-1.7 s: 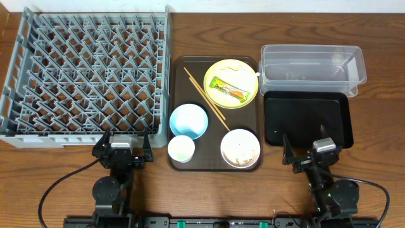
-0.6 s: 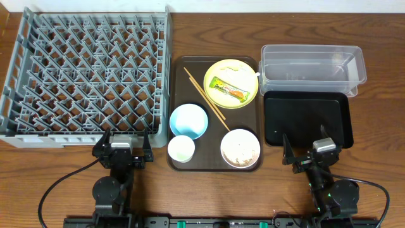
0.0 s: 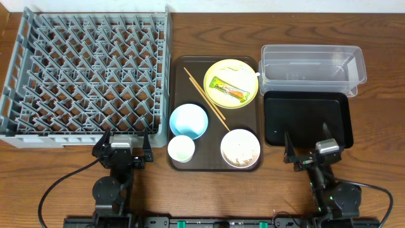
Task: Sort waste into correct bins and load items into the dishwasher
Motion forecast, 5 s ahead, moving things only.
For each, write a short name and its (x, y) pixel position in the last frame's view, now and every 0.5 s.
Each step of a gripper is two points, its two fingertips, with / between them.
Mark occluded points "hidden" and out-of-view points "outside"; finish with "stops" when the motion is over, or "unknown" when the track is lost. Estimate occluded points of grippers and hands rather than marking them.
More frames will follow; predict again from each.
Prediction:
green and orange snack wrapper: (230, 89) (230, 89) (230, 89) (230, 89) (230, 89) (230, 89) (232, 88) (259, 56) (285, 51) (286, 62) (282, 61)
crumpled white napkin: (237, 75) (237, 75) (237, 75) (237, 75) (237, 75) (237, 75) (243, 81) (272, 62) (298, 60) (299, 70) (296, 72)
right gripper: (287, 132)/(325, 124) (277, 110)/(314, 94) (268, 89)/(303, 64) (246, 80)/(272, 70) (221, 75)/(237, 85) (220, 79)/(232, 89) (225, 82)/(234, 89) (257, 57)/(265, 61) (285, 51)/(294, 52) (288, 55)/(301, 57) (292, 52)/(307, 55)

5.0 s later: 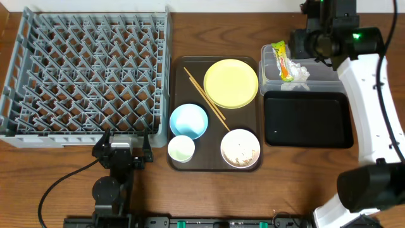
green and orange snack wrapper: (282, 61) (280, 66) (279, 72) hidden (280, 73) stops
pinkish white bowl: (240, 148) (240, 148) (240, 148) (240, 148) (240, 148) (240, 148) (240, 148) (250, 138) (259, 128) (268, 118) (274, 112)
rice and food scraps: (241, 151) (241, 151) (241, 151) (241, 151) (241, 151) (241, 151) hidden hidden hidden hidden (282, 126)
right gripper: (292, 52)/(307, 55) (285, 51)/(301, 56) (279, 51)/(294, 58) (224, 89)/(237, 104) (211, 143)/(226, 158) (211, 157)/(227, 170) (222, 161)/(230, 168) (234, 147)/(242, 153) (247, 132)/(254, 138) (259, 118)/(265, 123) (270, 111)/(272, 114)

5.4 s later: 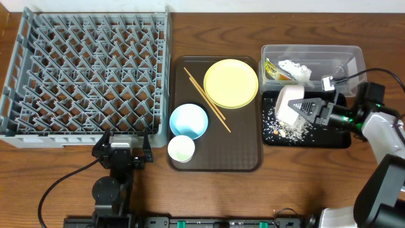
pinkish white bowl: (289, 104) (289, 105) (289, 105) (290, 107) (270, 101) (245, 122) (243, 136) stops
rice and food scraps: (290, 127) (294, 127) (297, 127) (298, 127) (299, 124) stops
right gripper: (288, 103)/(289, 106) (289, 102)/(290, 105) (290, 101)/(292, 104) (289, 102)/(291, 106) (263, 102)/(265, 105) (232, 127)/(236, 132) (226, 143)/(232, 149) (219, 143)/(227, 152) (205, 143)/(213, 152) (191, 142)/(198, 151) (190, 143)/(195, 150)

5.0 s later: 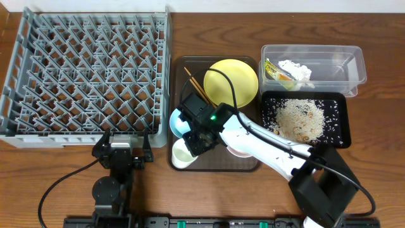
white cup: (184, 153) (199, 127) (222, 96) (217, 91) (207, 83) (204, 83) (200, 84) (198, 88) (187, 101) (187, 105) (189, 105)
left gripper: (108, 130)/(146, 130) (110, 133)/(148, 129) (128, 118)/(155, 111) (164, 87)/(178, 89) (182, 89)/(186, 116) (187, 94)/(189, 118) (190, 96)/(191, 118) (186, 93)/(188, 113) (185, 93)/(186, 114) (185, 95)/(183, 114) (186, 96)/(182, 112)
right gripper: (189, 145)/(194, 152) (209, 120)/(213, 126) (233, 93)/(235, 96) (230, 88)/(231, 91) (220, 78)/(221, 82) (215, 78)/(217, 81) (212, 78)/(214, 81) (209, 81)/(211, 85) (197, 93)/(198, 97) (199, 95)/(200, 100) (200, 94)/(202, 103)

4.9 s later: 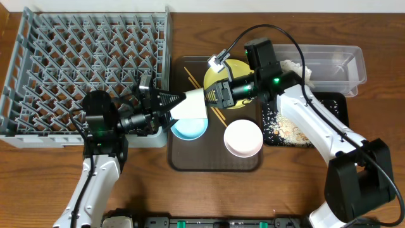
white cup: (189, 105) (189, 105) (189, 102) (167, 84) (145, 78) (138, 85) (142, 101) (145, 117) (147, 124) stops
left gripper: (186, 96)/(182, 112) (186, 96)/(182, 112) (186, 95)/(181, 108) (161, 79)/(156, 93) (141, 69)/(137, 85) (135, 75)/(134, 87) (138, 90)/(142, 98) (142, 104)/(149, 109) (139, 96)/(149, 110) (136, 87)/(146, 110) (141, 87)/(150, 110)
right gripper: (200, 94)/(202, 103) (201, 92)/(203, 104) (215, 83)/(217, 88) (224, 84)/(225, 88) (225, 88)/(226, 91) (226, 90)/(227, 93) (226, 90)/(228, 93) (226, 91)/(228, 94) (221, 89)/(230, 96) (201, 94)/(212, 107) (190, 103)/(197, 117)

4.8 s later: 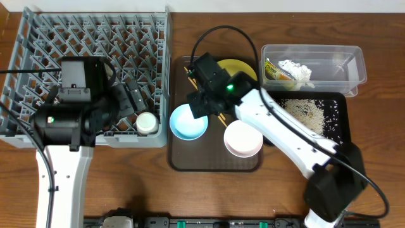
left gripper: (137, 87)/(146, 110) (148, 86)/(156, 110) (159, 85)/(166, 108) (175, 111)/(194, 113) (189, 120)/(210, 119) (202, 124)/(223, 124) (220, 132)/(239, 135) (229, 136)/(245, 141) (231, 136)/(243, 140) stops
right gripper: (189, 103)/(196, 117) (193, 103)/(199, 117) (202, 103)/(206, 116) (237, 80)/(238, 94) (244, 76)/(244, 91) (244, 77)/(244, 92) (248, 75)/(249, 90) (261, 69)/(261, 85) (301, 61)/(299, 77) (345, 55)/(341, 71) (338, 61)/(334, 77)

